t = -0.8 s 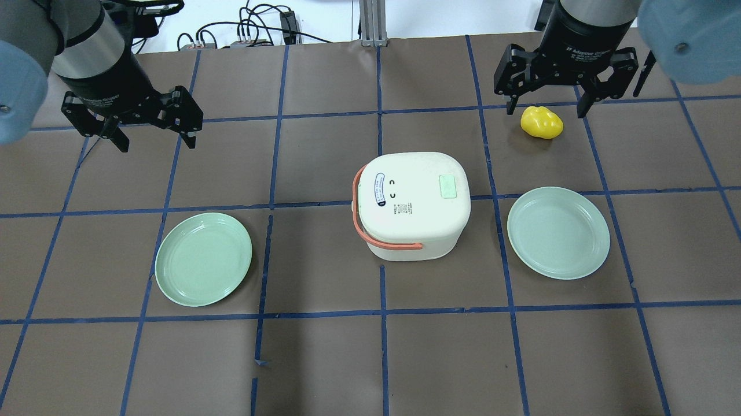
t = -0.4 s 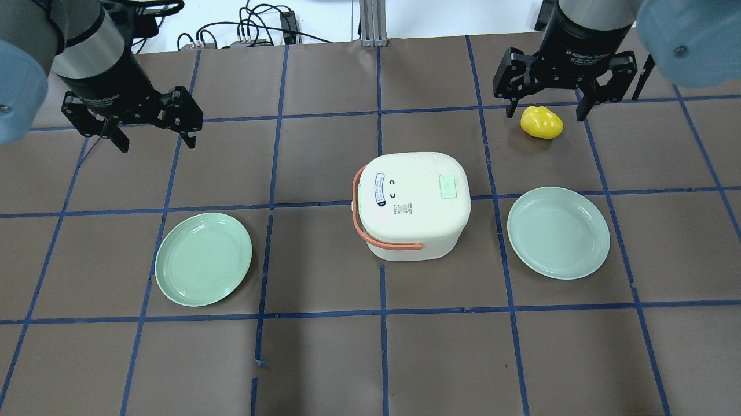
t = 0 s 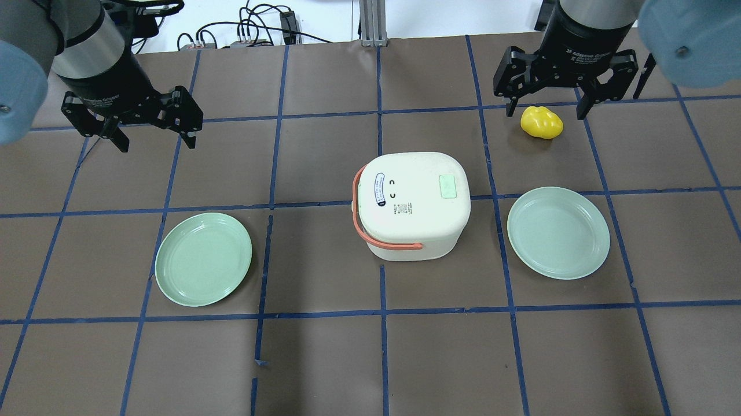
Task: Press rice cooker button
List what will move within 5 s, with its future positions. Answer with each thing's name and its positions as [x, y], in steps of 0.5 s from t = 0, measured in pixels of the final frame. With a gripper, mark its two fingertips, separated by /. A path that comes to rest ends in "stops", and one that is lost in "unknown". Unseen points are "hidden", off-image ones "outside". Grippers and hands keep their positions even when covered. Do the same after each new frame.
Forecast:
robot's right gripper: [512, 110]/[578, 114] [513, 110]/[579, 114] [509, 114]/[573, 117] [484, 130]/[537, 134] [461, 161]/[476, 162] [455, 174]/[456, 174] [450, 172]/[450, 172] [450, 178]/[450, 178] stops

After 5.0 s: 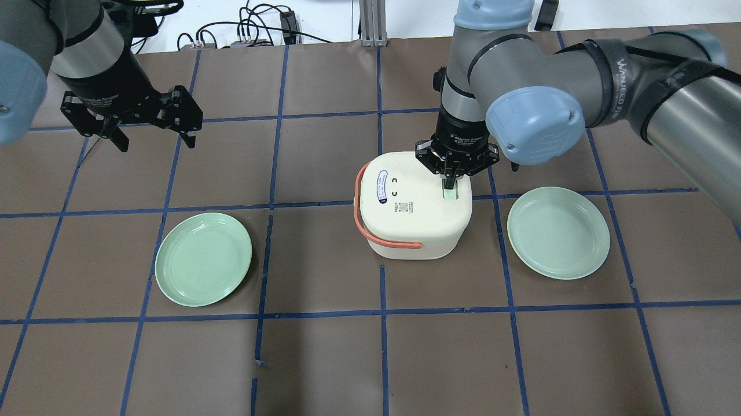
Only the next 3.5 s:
white rice cooker lid: [416, 194] [402, 181] [389, 169] [380, 167] [372, 165] stops
robot's right gripper: [450, 184]/[450, 184] [447, 167]/[450, 168] [463, 111]/[501, 112] [523, 96]/[592, 96] [518, 128]/[582, 128] [507, 130]/[570, 130] [501, 128]/[564, 127] [502, 127]/[565, 127]

